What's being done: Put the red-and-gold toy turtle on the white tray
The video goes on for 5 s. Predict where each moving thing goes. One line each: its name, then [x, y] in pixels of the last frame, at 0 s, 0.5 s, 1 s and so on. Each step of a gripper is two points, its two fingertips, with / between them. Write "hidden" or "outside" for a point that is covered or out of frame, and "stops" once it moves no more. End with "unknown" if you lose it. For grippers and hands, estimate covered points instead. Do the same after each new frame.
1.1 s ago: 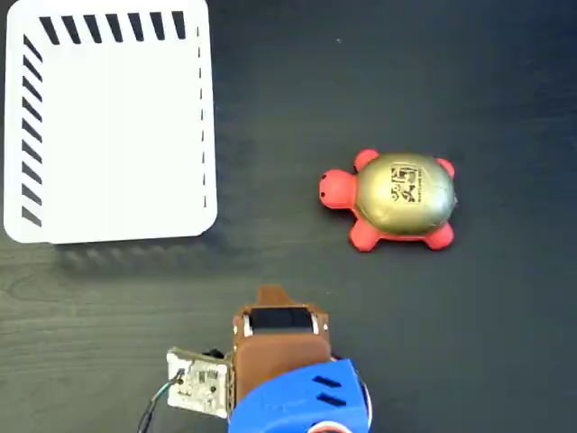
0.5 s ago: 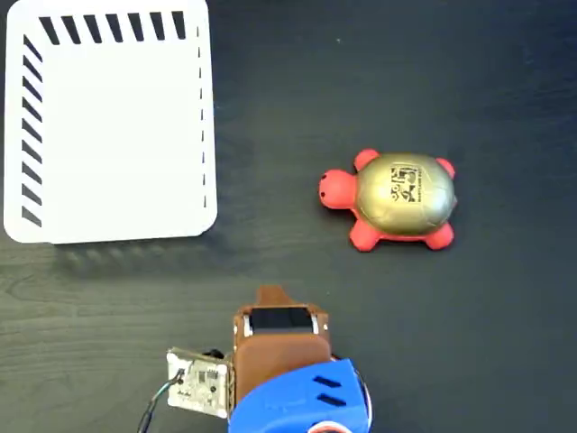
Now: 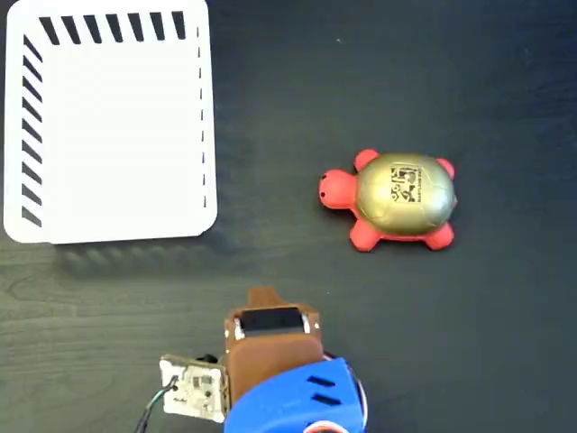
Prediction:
red-and-gold toy turtle: [394, 197] [394, 197] [394, 197] [394, 197] [394, 197] [394, 197] [394, 197] [394, 201] [397, 205] [371, 111] [262, 110]
brown robot gripper: [261, 289]/[262, 298] [269, 275]/[270, 284] [343, 231]/[340, 252] [407, 164]/[397, 231] [415, 115]/[398, 235] [419, 127]/[400, 239] [426, 133]/[406, 240] [420, 163]/[406, 242] [421, 171]/[407, 240] [392, 76]/[384, 153] [278, 75]/[282, 150]

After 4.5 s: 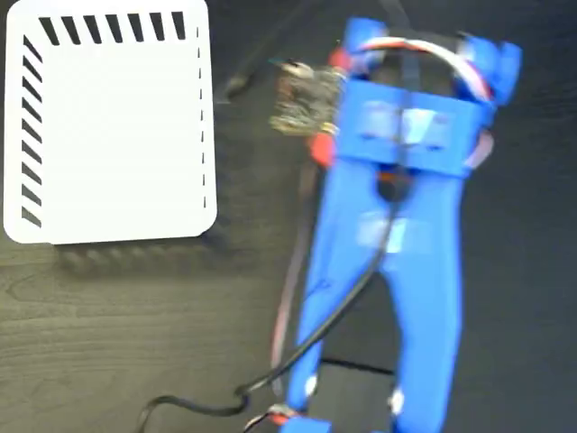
red-and-gold toy turtle: [370, 105] [255, 111] [140, 117] [94, 108] [102, 104] [115, 107] stops
brown robot gripper: [390, 69]/[382, 147] [270, 75]/[275, 150] [150, 82]/[167, 152] [103, 74]/[124, 143] [104, 50]/[123, 139] [104, 21]/[121, 140] [104, 24]/[121, 140] [103, 37]/[121, 140] [128, 28]/[145, 107] [164, 10]/[178, 62] [247, 184]/[249, 198]

